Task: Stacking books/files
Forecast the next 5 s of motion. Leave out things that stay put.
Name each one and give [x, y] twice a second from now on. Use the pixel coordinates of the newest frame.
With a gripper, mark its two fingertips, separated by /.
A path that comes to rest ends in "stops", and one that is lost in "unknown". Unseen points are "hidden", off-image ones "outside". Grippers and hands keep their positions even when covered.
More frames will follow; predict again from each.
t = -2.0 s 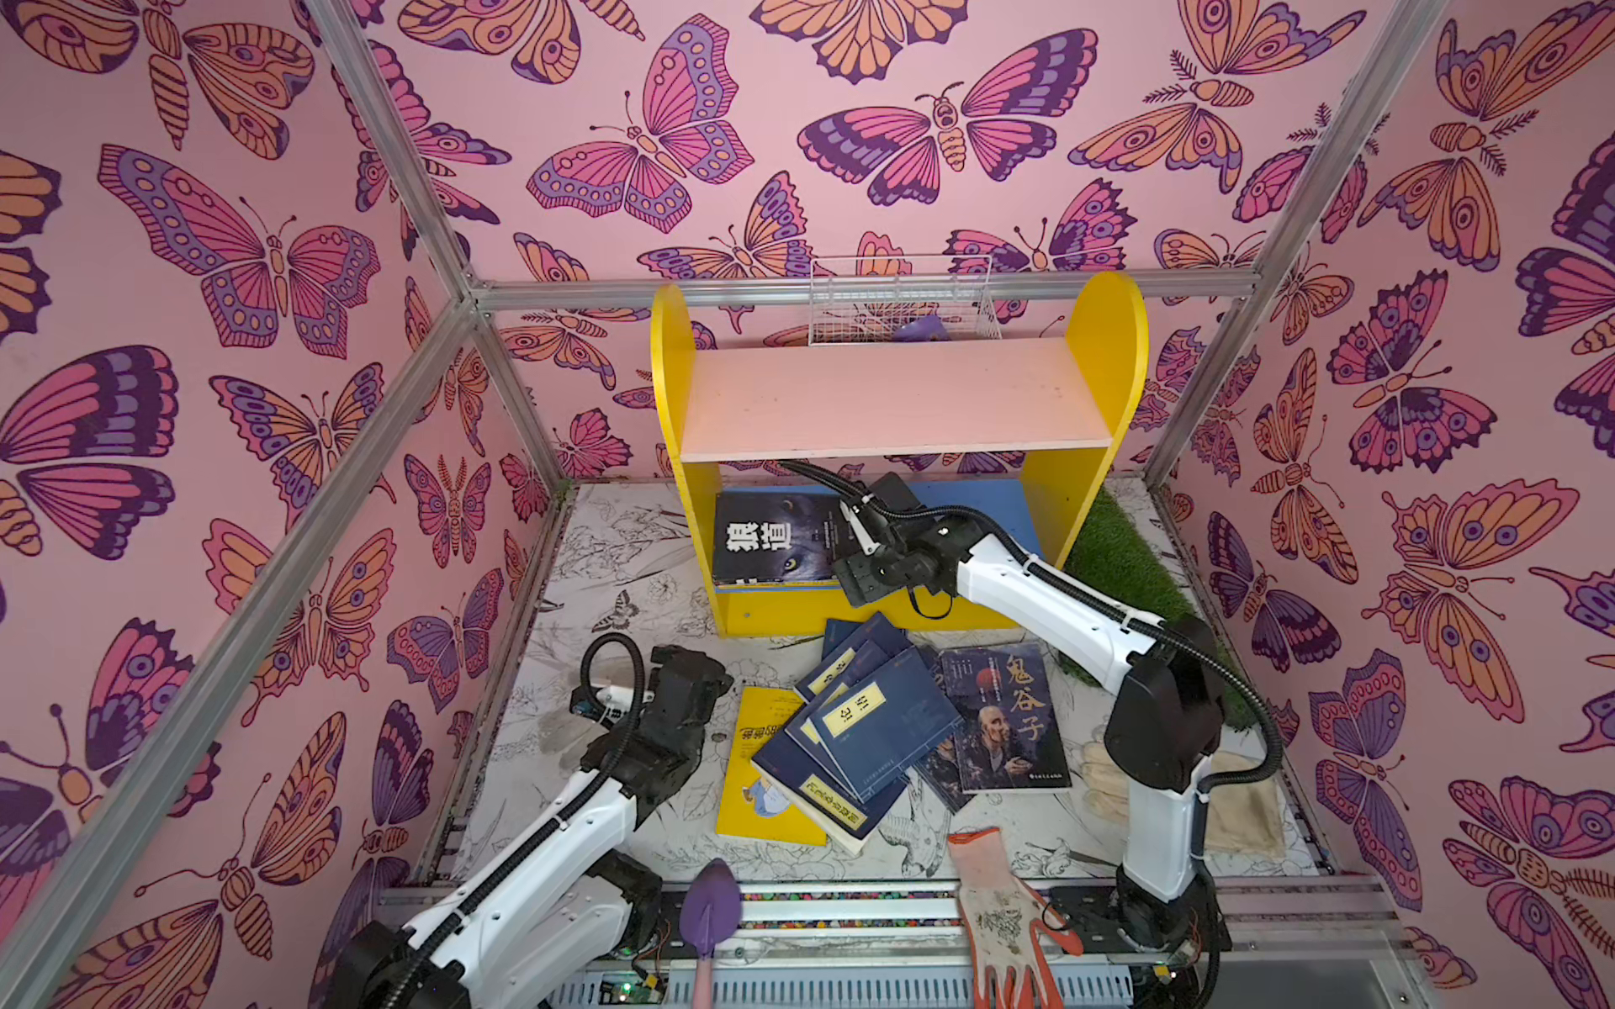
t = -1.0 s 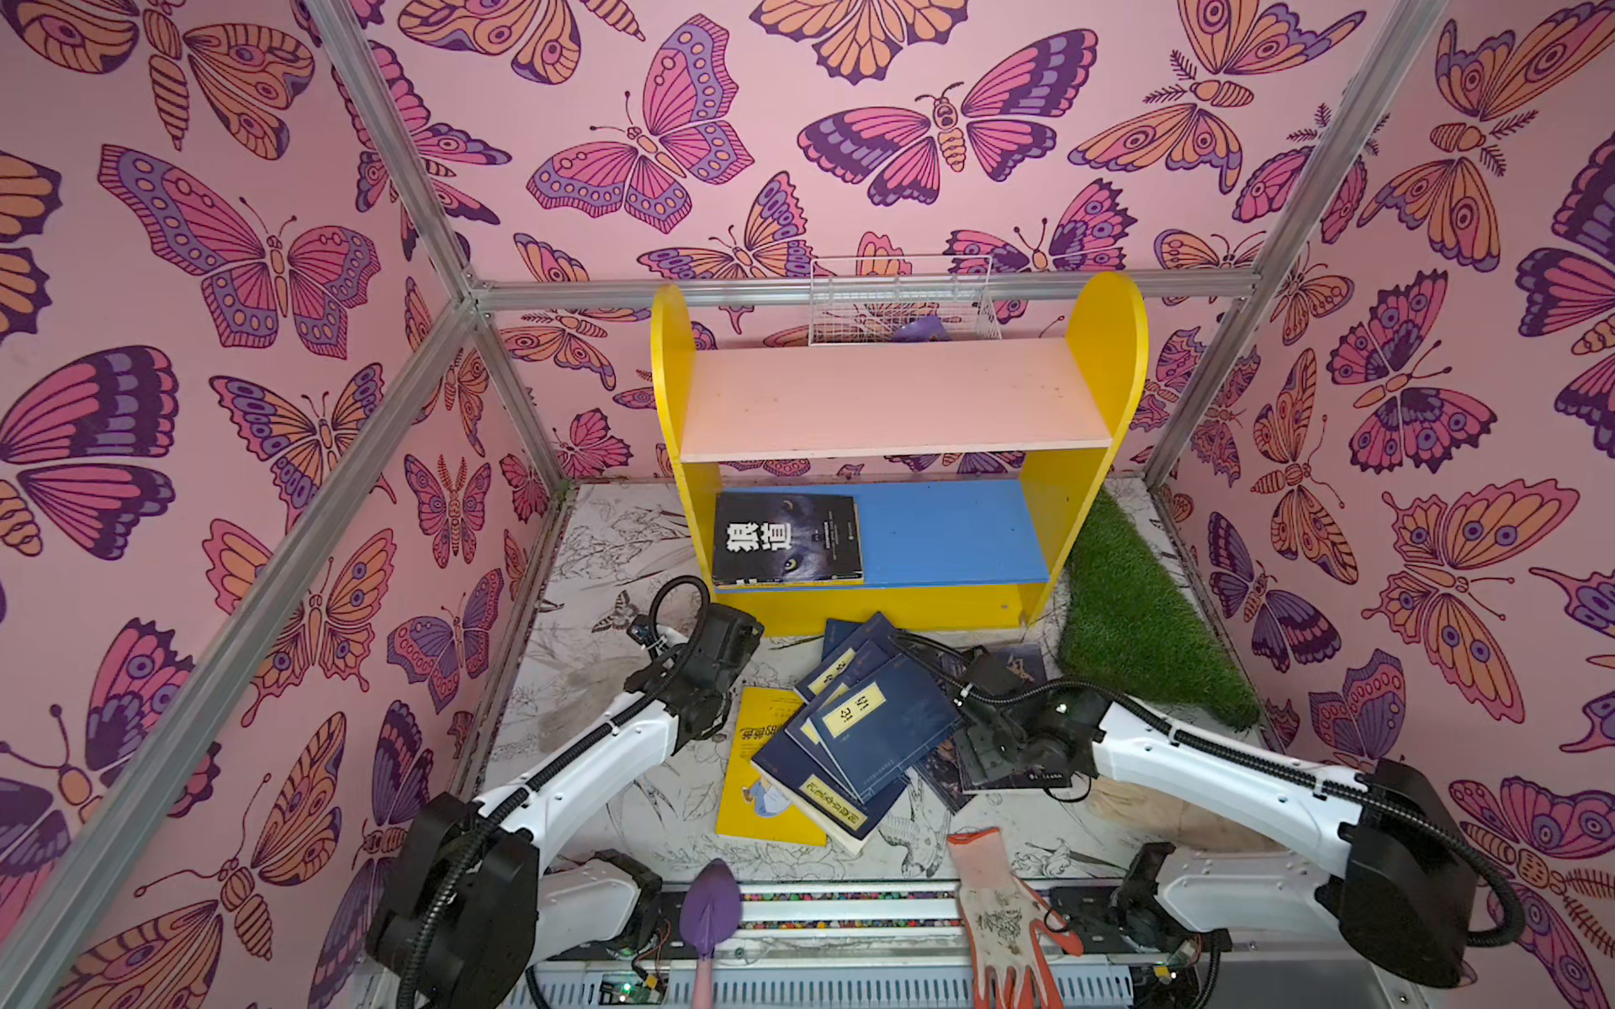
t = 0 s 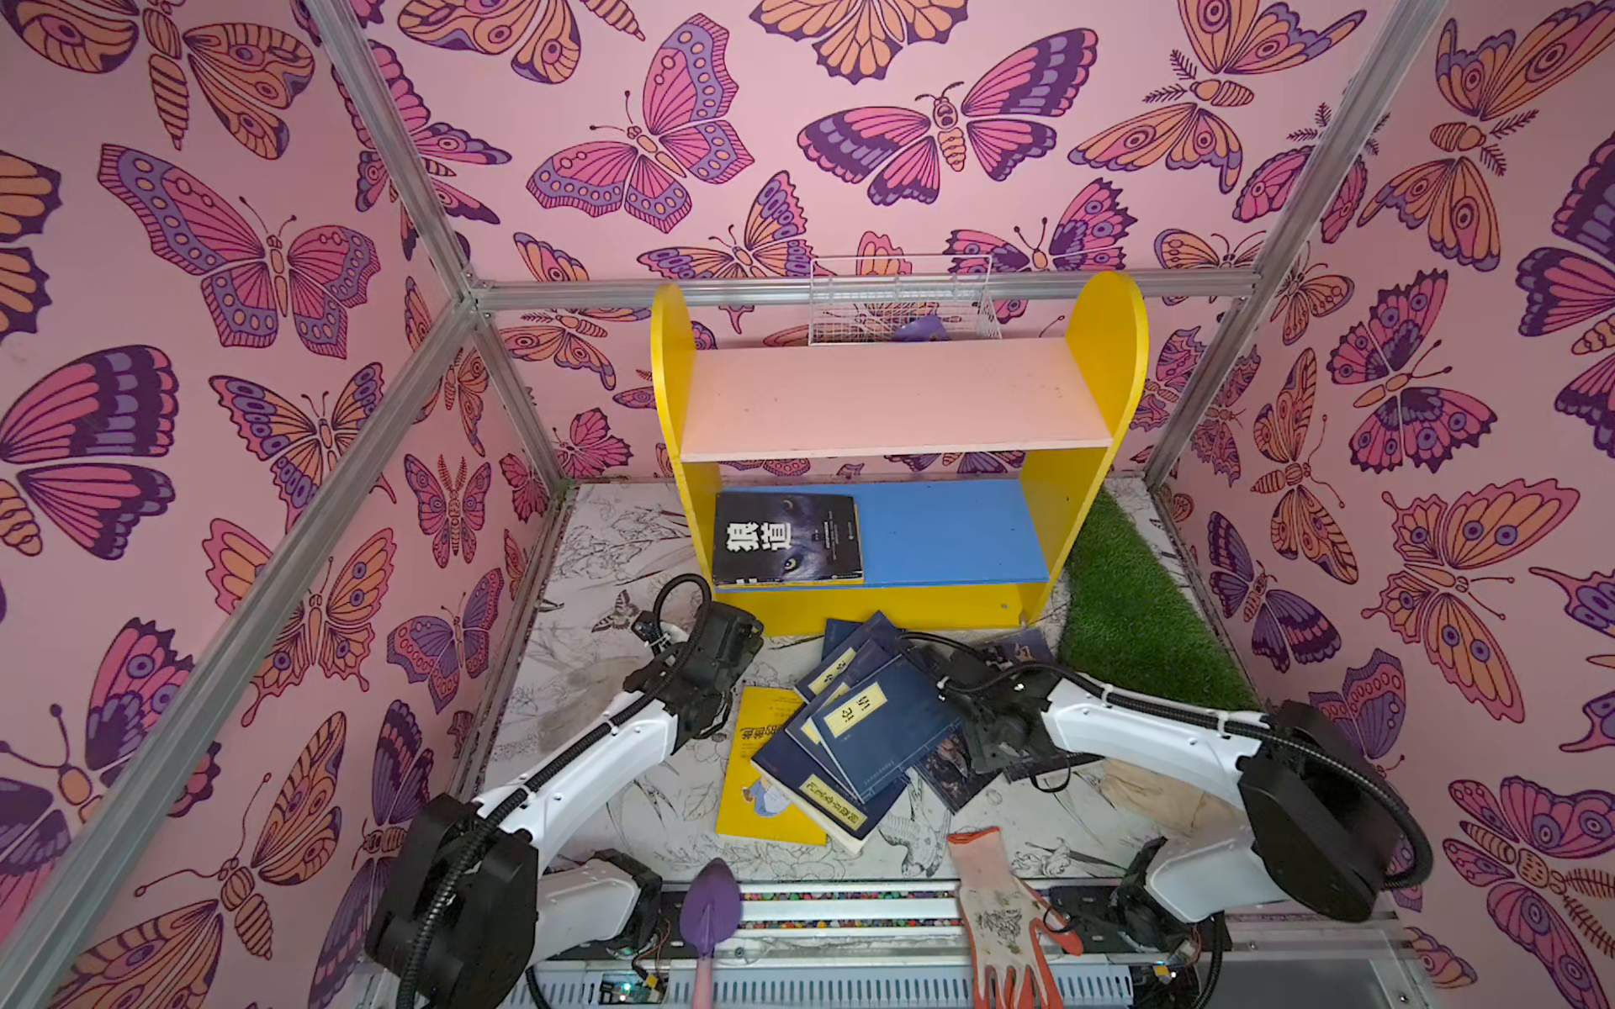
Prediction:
dark book with portrait cover: [1025, 704] [1030, 701] [1032, 701] [1037, 699] [1042, 696] [1020, 694] [959, 687] [952, 678] [958, 680] stops
robot's left gripper: [698, 682]/[737, 631] [768, 631]/[827, 610] [728, 614]/[790, 589] [699, 614]/[762, 584] [698, 614]/[761, 584] [698, 614]/[760, 584] [702, 616]/[765, 588] [699, 614]/[762, 584] [705, 613]/[770, 588] [811, 645]/[873, 670] [892, 675]/[939, 717]
robot's right gripper: [991, 748]/[1052, 734] [987, 733]/[1046, 720] [988, 752]/[1040, 729] [1006, 742]/[1041, 722] [1030, 742]/[1035, 739] [1015, 718]/[1021, 715] [945, 729]/[950, 724] [939, 749]/[948, 737] [942, 740]/[961, 720] [995, 694]/[1028, 694] [1007, 671]/[1054, 688]

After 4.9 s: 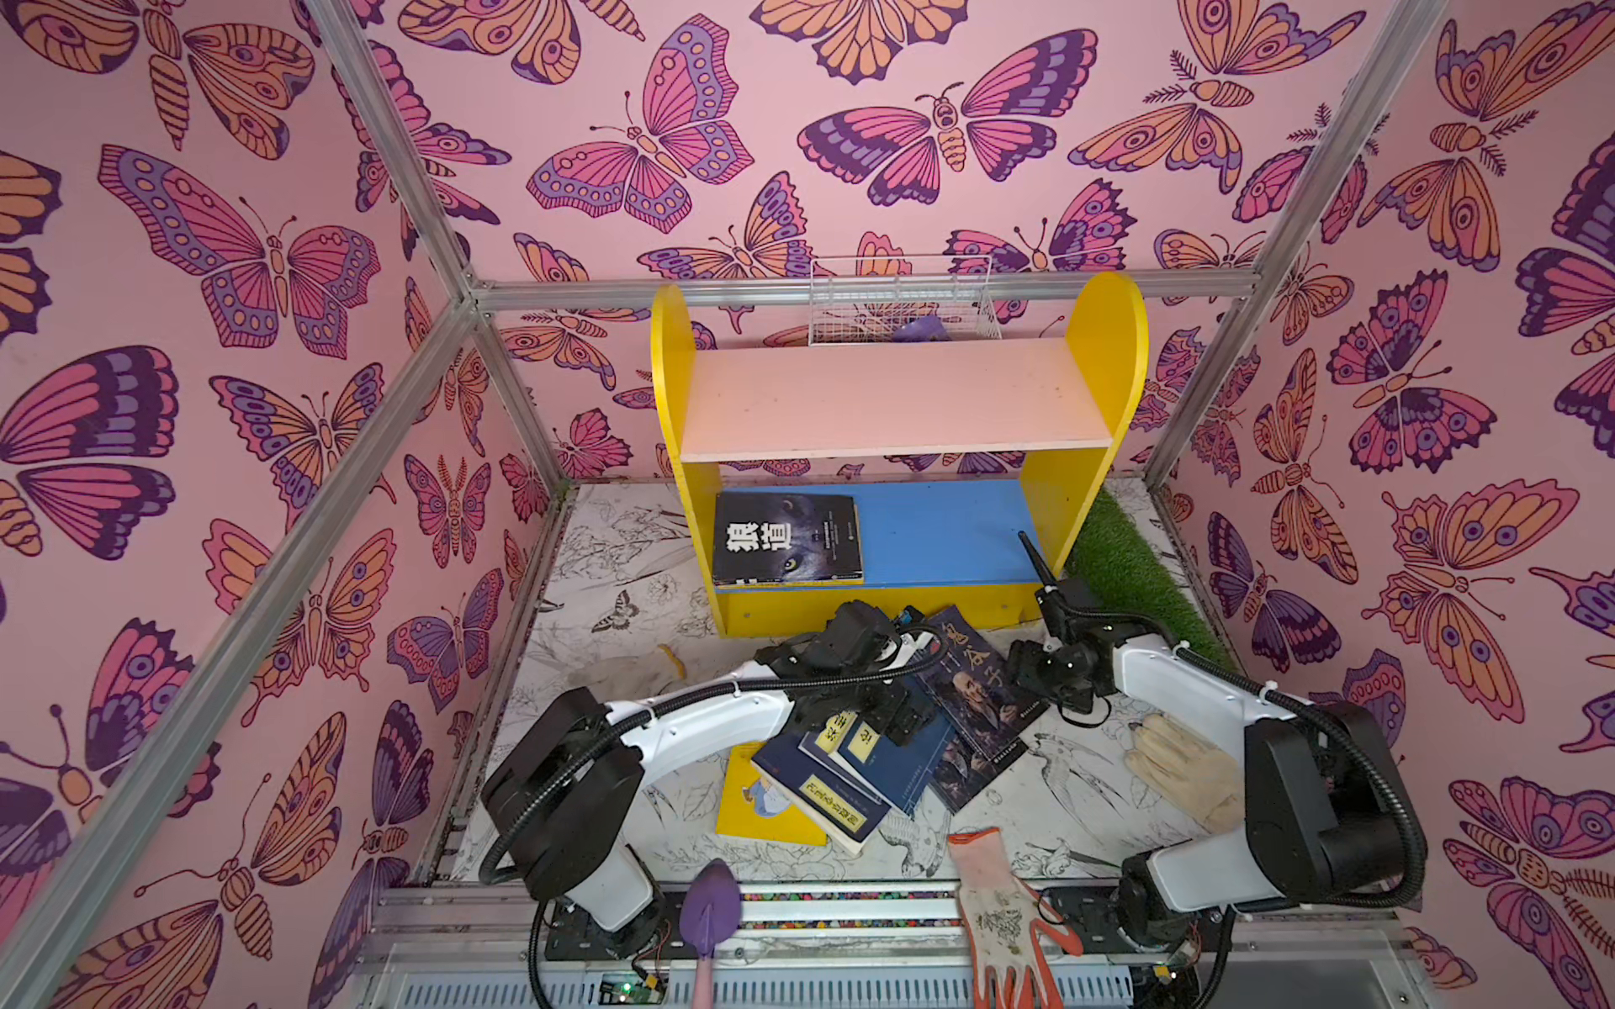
dark book with portrait cover: [966, 681] [959, 684] [950, 677] [961, 684] [972, 685] [967, 686] [952, 689] [942, 693] [936, 696] [916, 682] [840, 596]
robot's left gripper: [886, 673]/[933, 715] [895, 680]/[940, 717] [899, 672]/[943, 703] [903, 666]/[948, 696] [909, 661]/[956, 692] [910, 661]/[957, 694] [894, 671]/[929, 692] [910, 671]/[928, 681] [940, 672]/[946, 676] [898, 659]/[903, 663] [857, 577]/[863, 577]
robot's right gripper: [1006, 678]/[1053, 695] [975, 669]/[1013, 681] [936, 685]/[973, 683] [955, 690]/[996, 688] [996, 689]/[1036, 700] [987, 682]/[1025, 693] [951, 713]/[988, 709] [947, 714]/[987, 706] [957, 714]/[999, 707] [1015, 675]/[1064, 679] [1007, 658]/[1055, 658]

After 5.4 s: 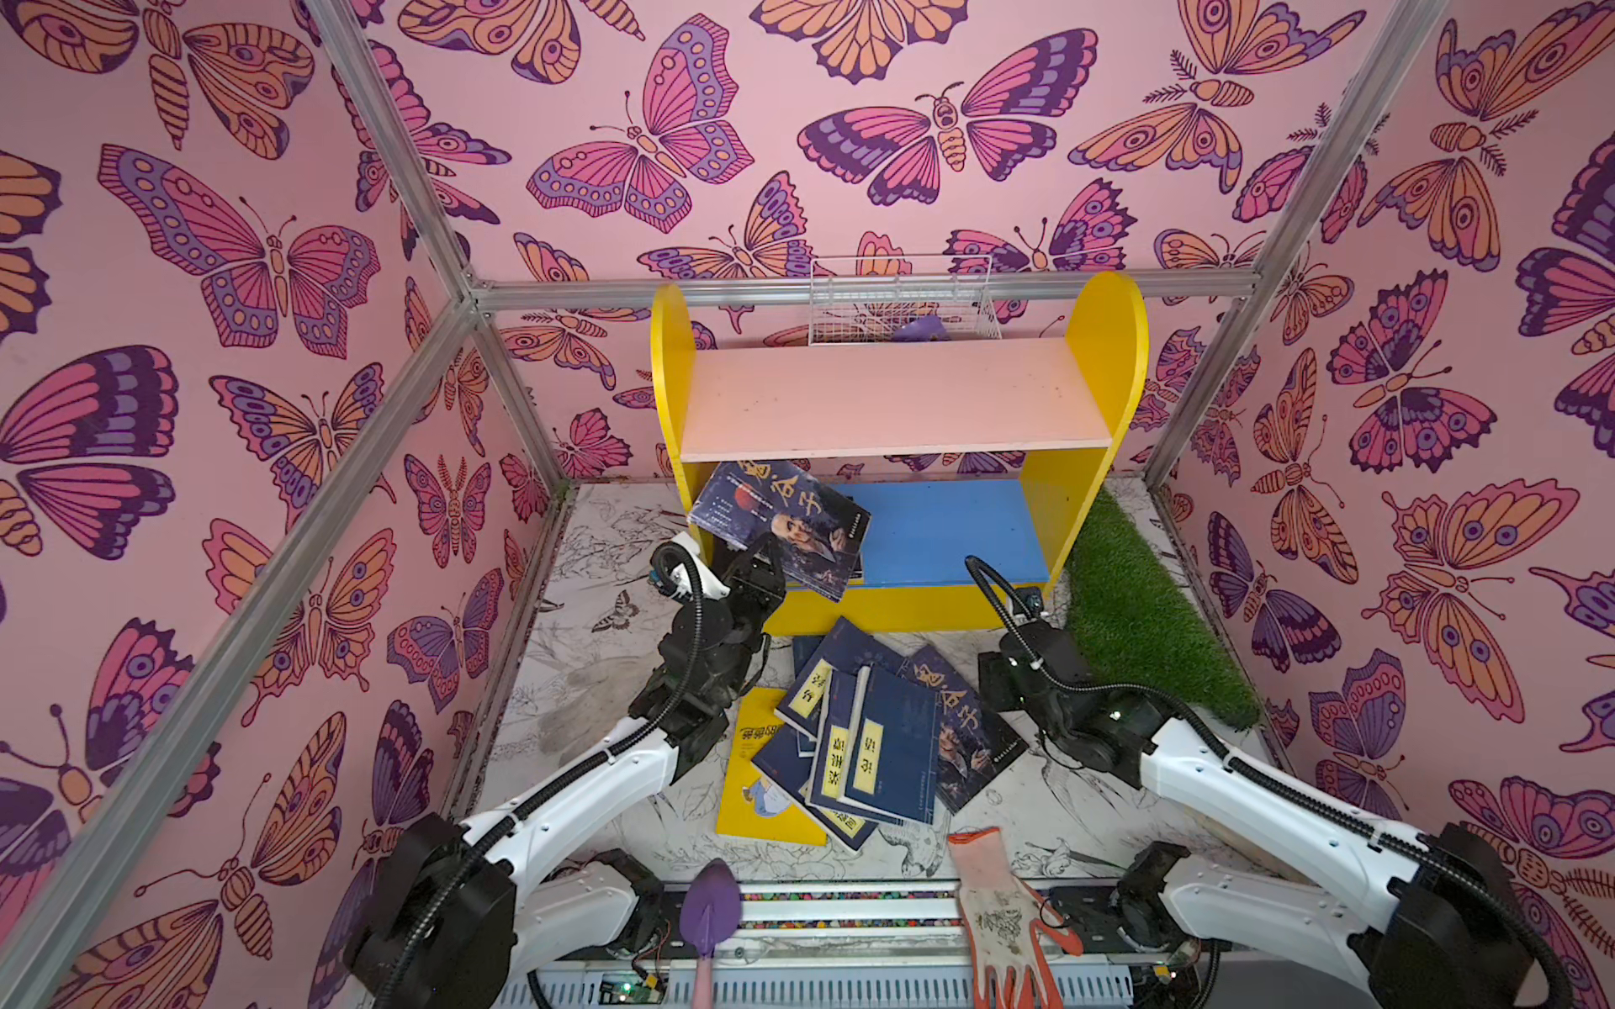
robot's left gripper: [770, 540]/[773, 536] [776, 534]/[778, 530] [758, 564]/[757, 518] [737, 577]/[737, 525] [672, 669]/[687, 609] [659, 714]/[690, 652] [656, 709]/[687, 647] [653, 709]/[684, 646] [654, 710]/[687, 648] [660, 703]/[695, 643] [675, 695]/[712, 638]
robot's right gripper: [981, 658]/[1028, 653] [975, 662]/[1021, 656] [961, 663]/[1005, 653] [900, 644]/[940, 627] [866, 570]/[903, 573] [854, 549]/[883, 560] [851, 535]/[872, 544] [848, 521]/[862, 525] [839, 514]/[854, 518] [853, 529]/[882, 532] [890, 592]/[922, 584]

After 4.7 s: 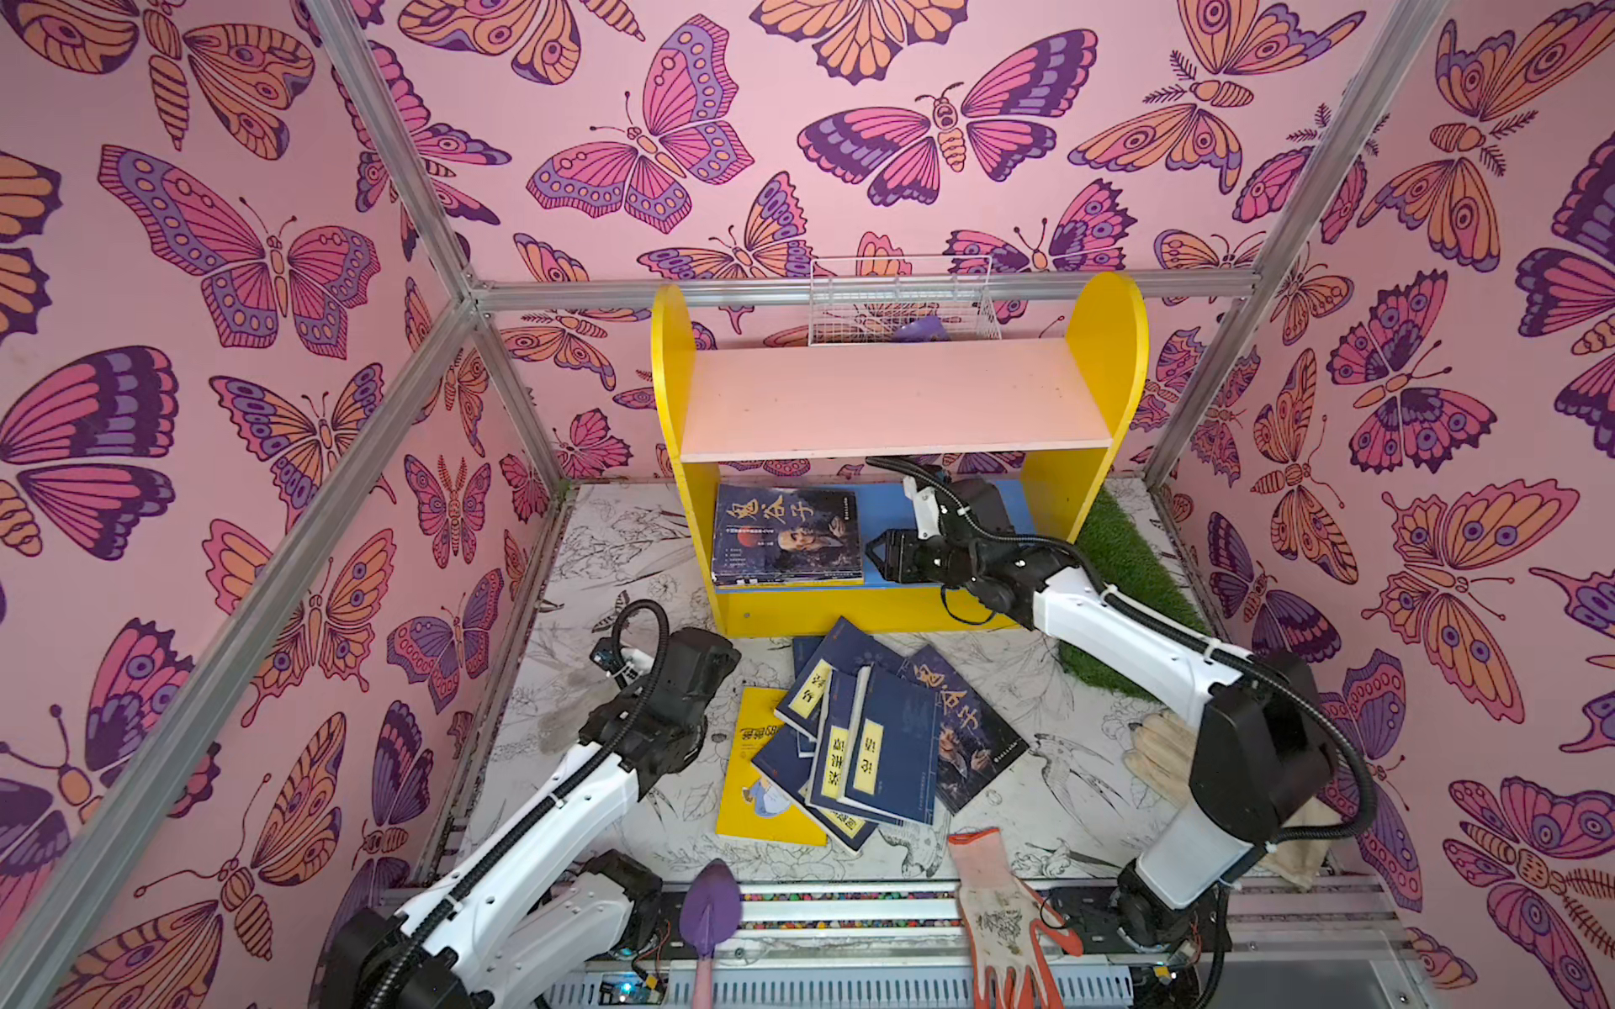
dark book with portrait cover: [951, 729] [951, 729] [951, 729] [951, 729] [944, 728] [933, 726] [921, 724] [914, 723] stops
blue book with yellow label: [891, 747] [891, 747] [891, 747] [891, 747] [884, 746] [873, 745] [863, 744] [857, 744] stops
blue book with yellow label: [860, 747] [860, 747] [860, 747] [860, 747] [854, 746] [843, 744] [832, 742] [827, 742] stops
blue book with yellow label: [843, 684] [843, 684] [843, 684] [843, 684] [838, 681] [830, 678] [822, 674] [816, 674] stops
robot's left gripper: [667, 700]/[704, 642] [688, 688]/[729, 636] [741, 657]/[796, 634] [856, 662]/[909, 703] [920, 704]/[929, 714] [915, 716]/[916, 717] [910, 705]/[911, 706] [896, 699]/[897, 699] stops
robot's right gripper: [867, 548]/[896, 548] [943, 632]/[981, 627] [993, 691]/[1041, 694] [985, 713]/[1030, 722] [977, 725]/[1020, 733] [954, 720]/[984, 726] [949, 716]/[961, 719] [945, 696]/[965, 698] [950, 705]/[974, 709] [927, 696]/[938, 698] [932, 698]/[941, 699]

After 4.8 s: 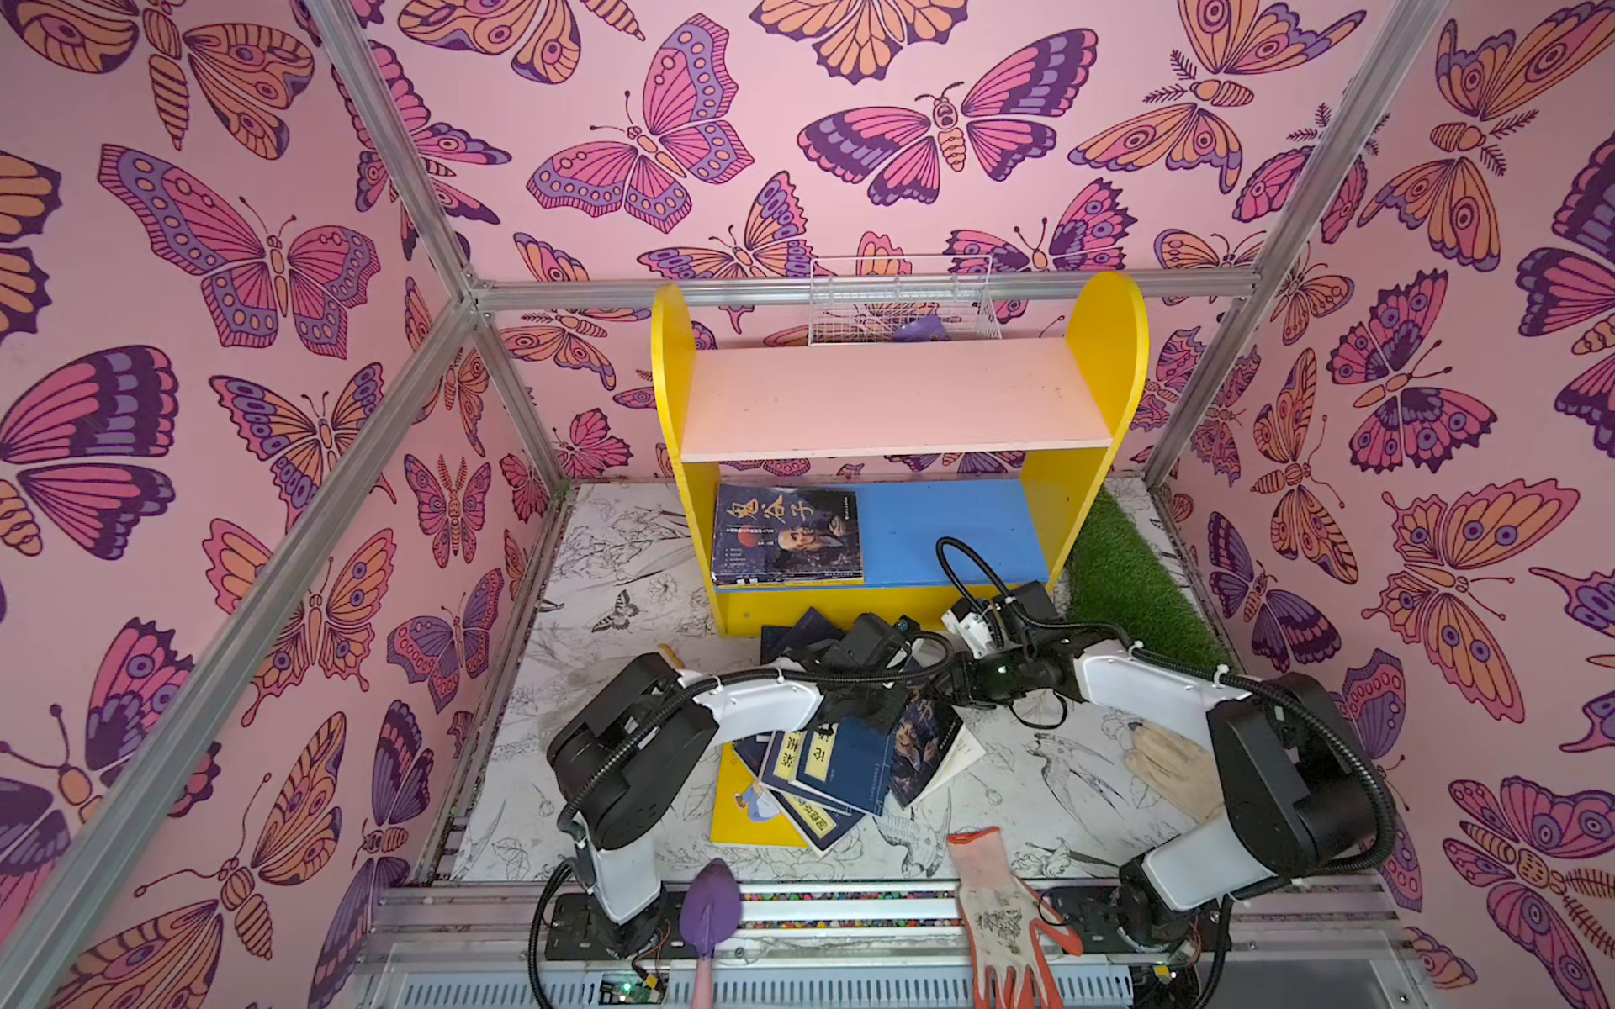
dark book with portrait cover: [903, 721] [908, 721] [941, 701] [974, 699] [973, 690] [953, 667] [942, 651] [933, 634] [923, 610] [920, 570] [918, 538]
blue book with yellow label: [845, 744] [845, 744] [861, 744] [882, 744] stops
robot's left gripper: [896, 699]/[897, 700] [889, 699]/[890, 700] [872, 686]/[894, 700] [871, 669]/[911, 692] [882, 641]/[917, 666] [861, 650]/[895, 673] [879, 653]/[908, 670] [898, 631]/[910, 636] [889, 616]/[893, 618] [880, 566]/[884, 568] [890, 555]/[893, 557]
robot's right gripper: [923, 695]/[935, 696] [931, 699]/[937, 700] [938, 693]/[941, 693] [1010, 696]/[1013, 697] [1000, 691]/[1003, 691] [982, 655]/[985, 655] [973, 639]/[974, 639] [958, 627]/[960, 627] [964, 626]/[980, 626] [967, 638]/[988, 636] [952, 613]/[959, 616]

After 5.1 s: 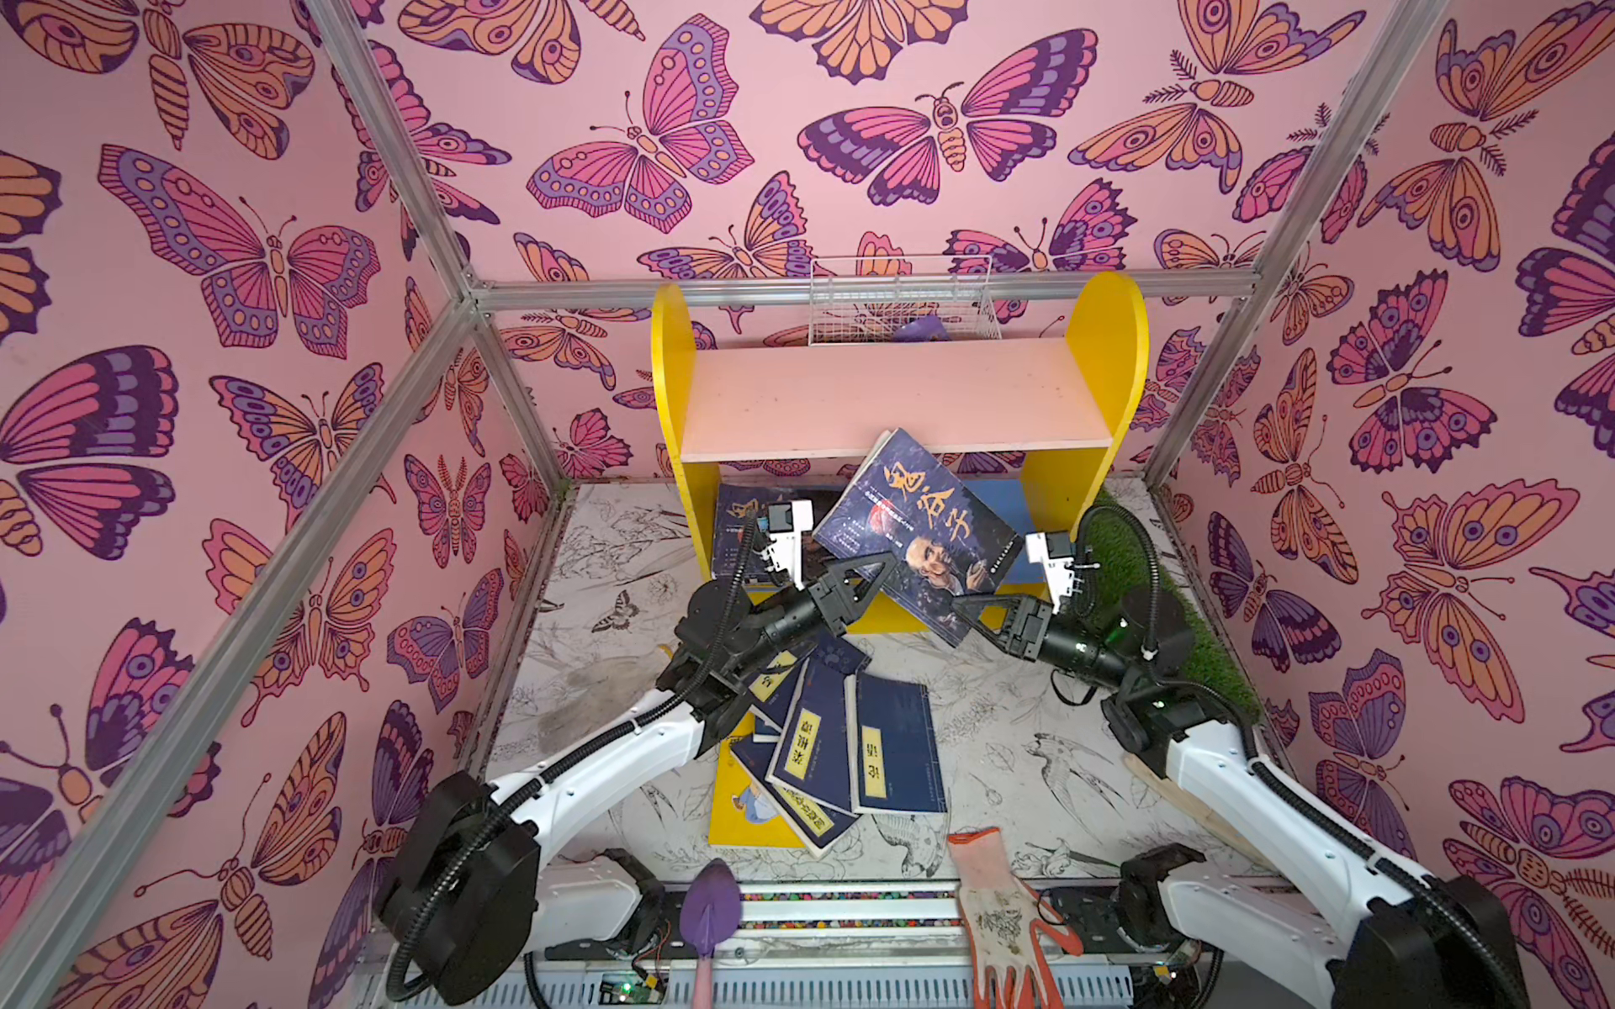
dark book with portrait cover: [918, 537] [908, 542] [888, 568] [835, 525] [805, 492] [796, 497] [788, 506] [780, 515] stops
robot's left gripper: [891, 555]/[894, 556] [880, 563]/[884, 565] [853, 593]/[865, 596] [798, 565]/[816, 562] [763, 597]/[791, 590] [676, 629]/[708, 613] [653, 664]/[684, 642] [663, 661]/[694, 640] stops
robot's right gripper: [953, 603]/[956, 606] [953, 595]/[953, 596] [936, 610]/[937, 611] [887, 546]/[889, 548] [856, 500]/[858, 502] [844, 516]/[847, 519] [830, 519]/[832, 522] [832, 526]/[834, 529] [833, 527]/[835, 529] [828, 527]/[834, 533] [829, 519]/[862, 535]

